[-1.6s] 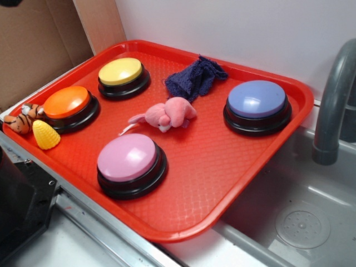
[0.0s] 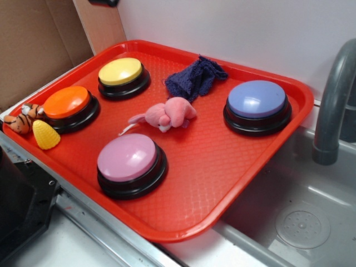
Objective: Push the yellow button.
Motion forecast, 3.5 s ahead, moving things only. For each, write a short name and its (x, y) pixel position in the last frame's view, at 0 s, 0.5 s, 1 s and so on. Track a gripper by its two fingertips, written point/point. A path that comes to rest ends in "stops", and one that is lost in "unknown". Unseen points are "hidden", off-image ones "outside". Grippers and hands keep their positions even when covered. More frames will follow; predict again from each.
robot's right gripper: (64, 0)/(103, 8) (84, 35)/(122, 41) (107, 64)/(141, 67) (107, 65)/(139, 70) (98, 43)/(131, 52) (89, 28)/(123, 38) (84, 24)/(119, 33) (80, 20)/(114, 28)

